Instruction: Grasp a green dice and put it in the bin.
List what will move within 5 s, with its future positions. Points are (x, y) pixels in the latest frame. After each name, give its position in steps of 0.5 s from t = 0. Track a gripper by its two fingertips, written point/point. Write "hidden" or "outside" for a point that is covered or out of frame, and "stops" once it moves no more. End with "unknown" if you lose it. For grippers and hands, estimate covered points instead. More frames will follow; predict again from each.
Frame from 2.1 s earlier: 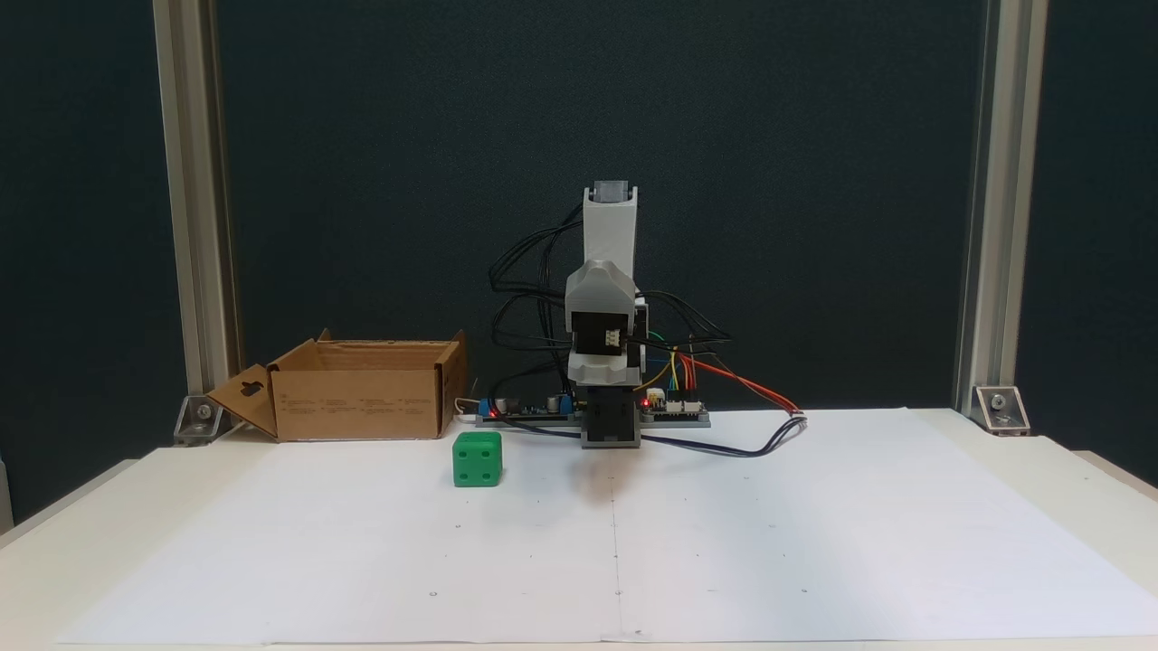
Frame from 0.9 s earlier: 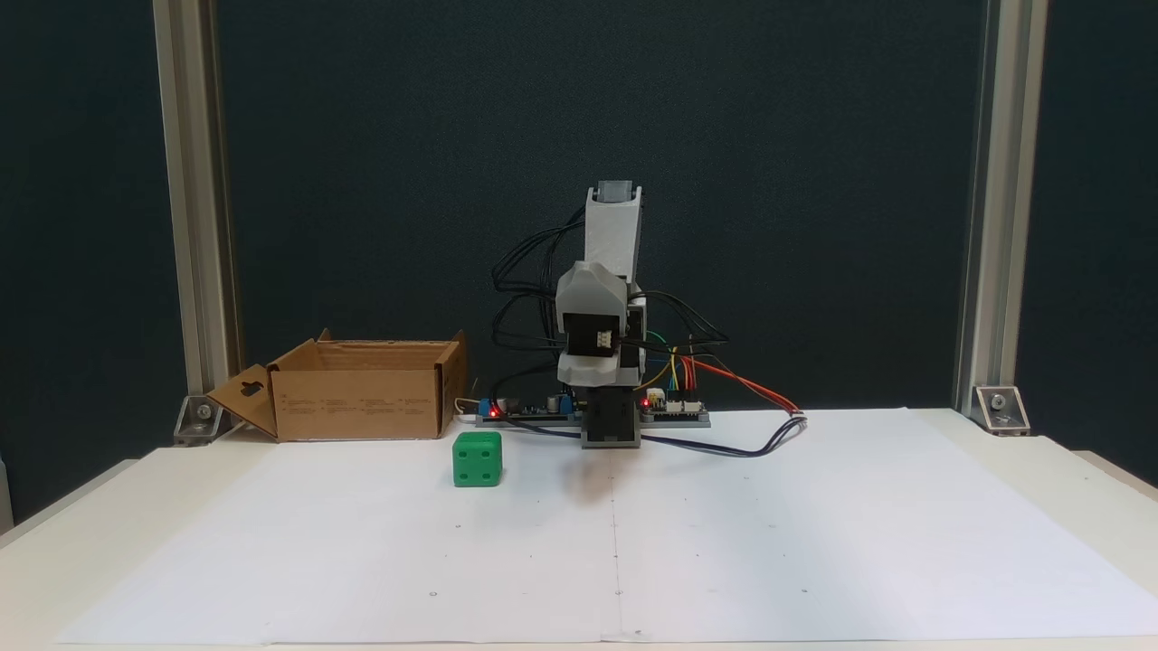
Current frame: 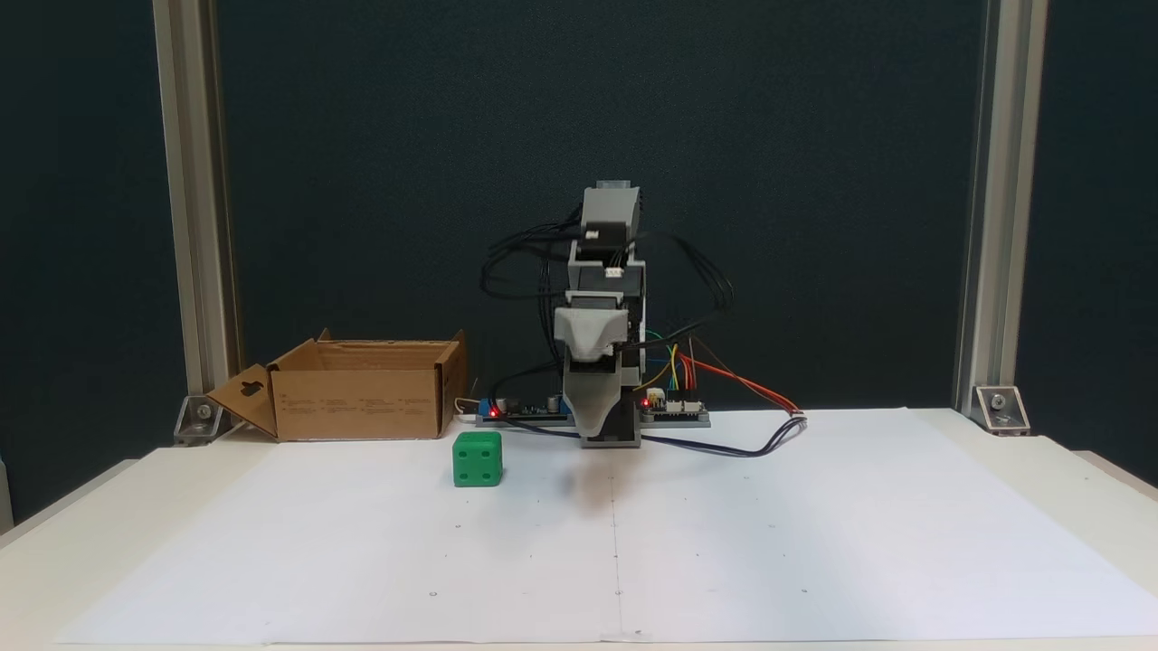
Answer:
gray robot gripper: (586, 354)/(588, 434) (555, 311)/(577, 358) (514, 334)/(557, 343) (489, 336)/(536, 340) (474, 344)/(515, 344) (460, 353)/(495, 348) (460, 384)/(489, 375) (468, 422)/(494, 409) (471, 423)/(498, 411) (466, 424)/(494, 413) (472, 430)/(491, 418)

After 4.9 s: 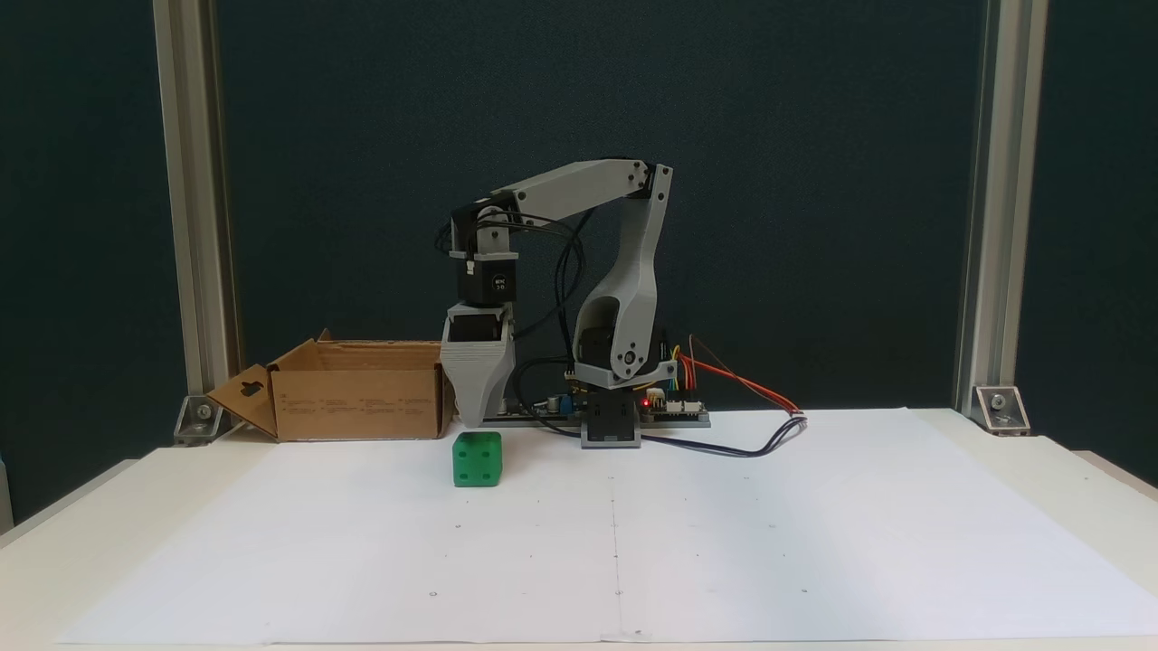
green dice: (478, 459) (478, 459) (478, 459) (478, 459) (478, 459) (478, 459) (479, 458) (460, 430) (411, 360) (362, 291) (371, 342)
gray robot gripper: (472, 427)/(492, 414) (472, 443)/(488, 432) (475, 451)/(489, 440) (475, 456)/(489, 444) (465, 461)/(489, 448) (465, 467)/(489, 453) (465, 474)/(489, 458) (443, 446)/(472, 435) (387, 369)/(429, 369) (331, 291)/(387, 304) (346, 347)/(398, 349)

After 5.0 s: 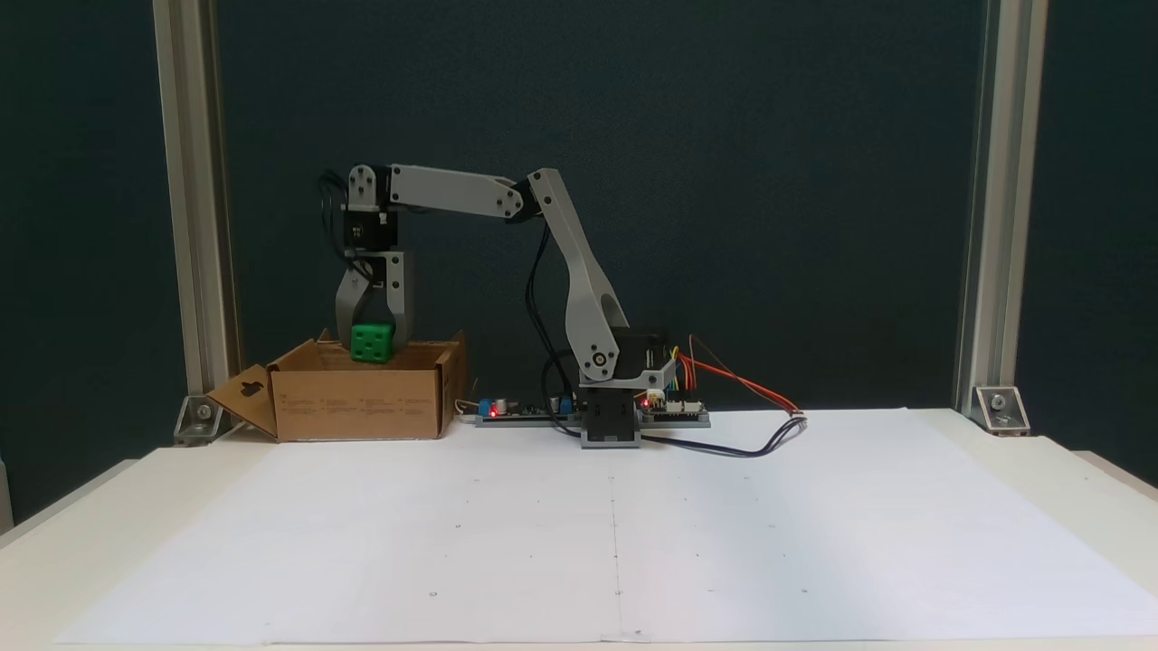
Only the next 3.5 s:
gray robot gripper: (346, 347)/(398, 349) (299, 327)/(367, 345) (212, 221)/(284, 291) (528, 208)/(545, 291) (597, 376)/(597, 436) (593, 387)/(593, 470) (592, 323)/(592, 420) (599, 266)/(601, 373)

